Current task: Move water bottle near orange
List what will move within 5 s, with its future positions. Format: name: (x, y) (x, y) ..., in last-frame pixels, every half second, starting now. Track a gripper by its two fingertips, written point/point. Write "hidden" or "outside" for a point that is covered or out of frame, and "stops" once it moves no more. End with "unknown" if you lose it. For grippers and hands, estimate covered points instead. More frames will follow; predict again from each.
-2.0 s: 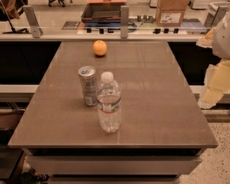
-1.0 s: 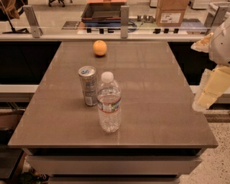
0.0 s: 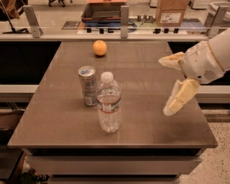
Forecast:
clear plastic water bottle: (109, 103) (109, 103) (109, 103) (109, 103) (109, 103) (109, 103) (109, 103) (108, 102) (107, 102) (107, 101) (109, 95)
white robot gripper with yellow fingers: (159, 61)/(166, 112) (144, 71)/(153, 122) (133, 77)/(143, 129) (126, 80)/(135, 132) (121, 78)/(130, 133) (116, 79)/(123, 132) (111, 82)/(112, 128) (108, 90)/(107, 116) (107, 90)/(105, 115) (107, 89)/(105, 113) (110, 83)/(108, 107)

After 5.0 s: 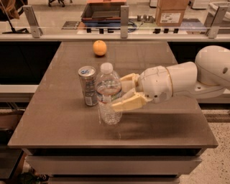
clear plastic water bottle: (109, 95) (114, 72) (118, 52) (121, 38) (120, 32) (121, 31) (124, 33) (124, 37) (125, 41) (122, 40) (120, 40)
white robot gripper with yellow fingers: (110, 83)/(108, 107) (115, 62)/(112, 84) (119, 45)/(116, 64) (121, 32)/(117, 50) (119, 27)/(116, 42) (120, 28)/(117, 39) (123, 29)/(119, 40) (123, 33)/(120, 43) (123, 38)/(120, 47) (120, 37)/(117, 46) (119, 37)/(115, 46)

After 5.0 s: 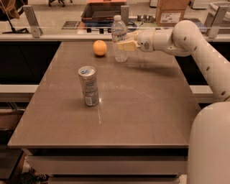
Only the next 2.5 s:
white robot gripper with yellow fingers: (119, 37)/(115, 46) (119, 37)/(115, 46) (119, 37)/(115, 46) (119, 37)/(115, 46) (119, 35)/(115, 49) (119, 32)/(115, 53)

